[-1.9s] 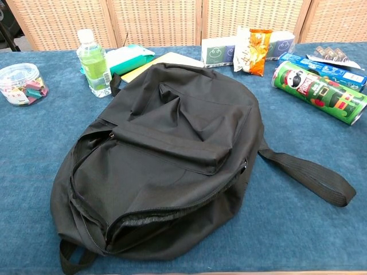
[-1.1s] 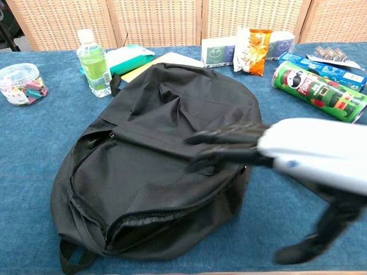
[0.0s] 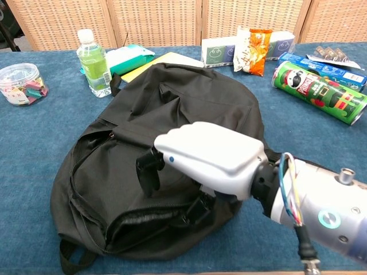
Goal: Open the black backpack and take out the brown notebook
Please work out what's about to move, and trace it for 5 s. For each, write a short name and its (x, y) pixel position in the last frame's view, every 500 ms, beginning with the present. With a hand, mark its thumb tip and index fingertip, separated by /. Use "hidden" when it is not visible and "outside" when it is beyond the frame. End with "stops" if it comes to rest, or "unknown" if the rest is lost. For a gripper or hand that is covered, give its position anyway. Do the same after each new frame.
black backpack: (159, 160) (159, 160) (158, 159) (159, 153) (160, 146) (161, 144) (162, 143) (163, 141) (166, 137) (171, 131) (174, 129)
brown spiral notebook: hidden hidden (194, 156) (194, 156) (194, 156) (194, 156) (195, 155) (196, 154) (198, 152) (201, 150) (204, 142)
left robot hand: outside outside outside outside outside (86, 182)/(124, 108) (142, 198)/(183, 135) (161, 196)/(205, 140) (180, 188)/(221, 138) (188, 181)/(230, 138) (197, 176)/(228, 134)
right robot hand: (171, 224)/(148, 195) (169, 190)/(159, 167) (180, 116)/(181, 99) (200, 87)/(203, 74) (212, 64)/(217, 52) (217, 60)/(223, 48) (221, 58)/(227, 46) (222, 55)/(229, 44) (225, 49)/(233, 39) (233, 41)/(241, 30) (237, 39)/(245, 28)

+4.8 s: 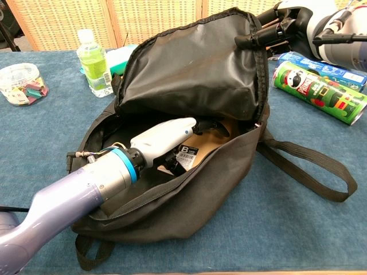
black backpack: (172, 130) (176, 127) (181, 121) (186, 119) (186, 119) (185, 123) (185, 127) (185, 130) (185, 135) (185, 140) (185, 139)
brown spiral notebook: (202, 147) (208, 136) (212, 128) (213, 126) (208, 116) (190, 104) (178, 85) (118, 33) (23, 26) (3, 99) (3, 120)
left robot hand: (194, 180)/(228, 136) (201, 171)/(227, 132) (208, 158)/(227, 125) (211, 152)/(224, 135) (200, 128)/(208, 114) (179, 111)/(180, 91) (156, 61)/(154, 27) outside outside outside outside
right robot hand: (236, 40)/(244, 29) (239, 38)/(248, 26) (241, 33)/(251, 21) (247, 30)/(256, 19) (252, 28)/(261, 18) (253, 37)/(262, 26) (252, 46)/(261, 35) (255, 52)/(263, 41) (253, 61)/(260, 50) (254, 80)/(258, 61) (277, 108)/(262, 66)

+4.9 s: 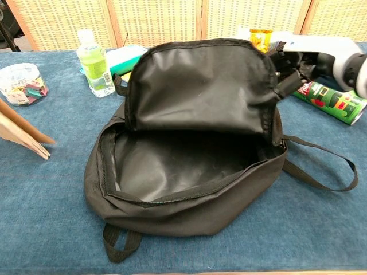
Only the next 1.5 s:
brown spiral notebook: (3, 121) (4, 126) (0, 172) (0, 172)
right robot hand: (266, 101)/(261, 61) (308, 128)/(264, 82) outside outside

